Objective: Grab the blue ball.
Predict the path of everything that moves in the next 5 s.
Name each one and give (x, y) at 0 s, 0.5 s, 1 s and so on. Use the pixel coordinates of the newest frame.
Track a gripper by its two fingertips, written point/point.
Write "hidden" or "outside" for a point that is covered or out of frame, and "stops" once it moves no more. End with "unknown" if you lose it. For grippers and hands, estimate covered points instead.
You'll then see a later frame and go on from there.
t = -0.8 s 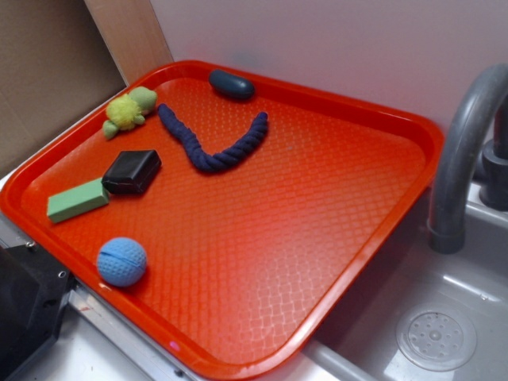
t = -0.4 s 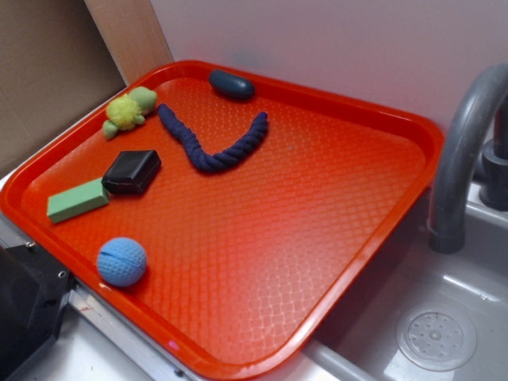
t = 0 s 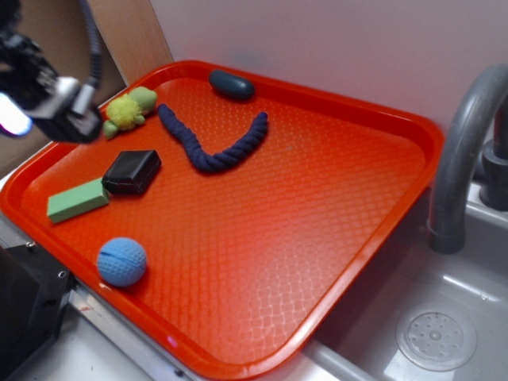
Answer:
blue ball: (121, 261) (121, 261) (121, 261) (126, 263) (148, 265) (146, 277) (150, 275) (142, 273) (139, 276) (130, 275) (129, 197)
robot's right gripper: (29, 125)/(80, 130) (81, 169)/(127, 171) (86, 192)/(133, 201) (109, 256)/(149, 276) (159, 256)/(181, 274) (138, 149)/(152, 155) (132, 128)/(161, 133) (102, 215)/(153, 231) (136, 264)/(183, 292) (124, 276)/(157, 297) (115, 233)/(146, 249)

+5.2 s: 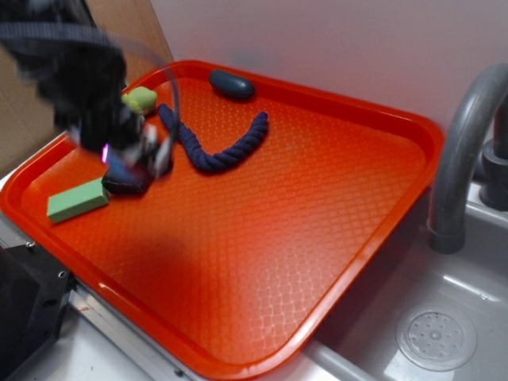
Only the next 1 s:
blue ball: (130, 159) (167, 77) (147, 64)
robot's right gripper: (124, 165)/(155, 177) (175, 62)/(205, 62) (141, 70)/(172, 55)

